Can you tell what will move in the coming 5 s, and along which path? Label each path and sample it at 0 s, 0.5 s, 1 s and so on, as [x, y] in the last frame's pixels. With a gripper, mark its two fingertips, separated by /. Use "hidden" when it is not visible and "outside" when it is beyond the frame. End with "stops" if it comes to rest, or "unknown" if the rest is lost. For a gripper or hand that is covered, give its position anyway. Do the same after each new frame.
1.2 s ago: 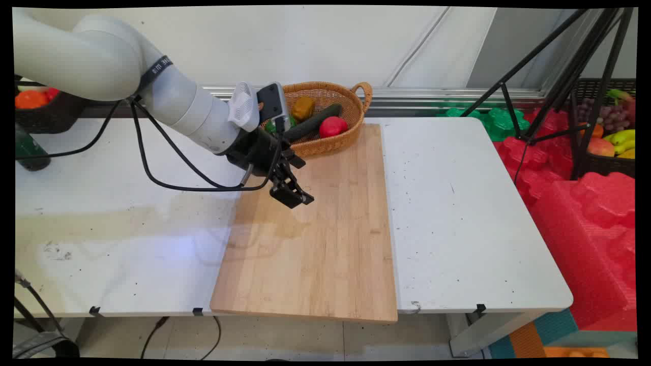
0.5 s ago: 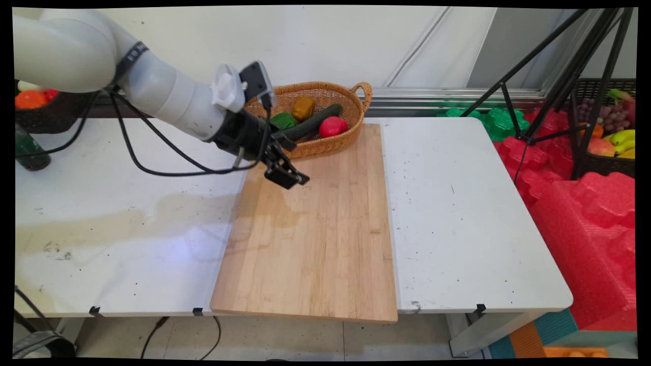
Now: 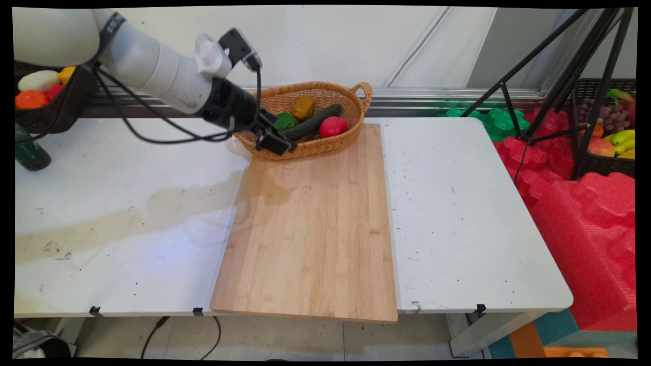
dark green cucumber: [300, 129] [300, 129] [300, 129] [300, 129] [300, 129] [299, 127] [295, 114] [292, 94] [289, 102] [288, 129] [292, 157]
black robot gripper: [294, 147]/[282, 123] [297, 132]/[286, 115] [304, 121]/[294, 110] [313, 126]/[303, 113] [312, 135]/[303, 120] [308, 134]/[301, 120] [305, 118]/[300, 108] [304, 97]/[298, 87] [299, 104]/[293, 93] [299, 134]/[293, 120] [303, 166]/[297, 149]

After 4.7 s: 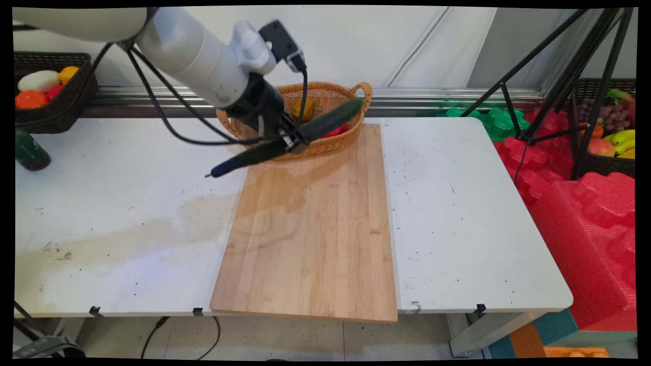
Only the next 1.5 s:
dark green cucumber: [289, 140] [294, 165] [303, 177] [311, 185]
black robot gripper: [300, 147]/[294, 131] [304, 175]/[299, 158] [315, 186]/[309, 170] [323, 193]/[317, 178]

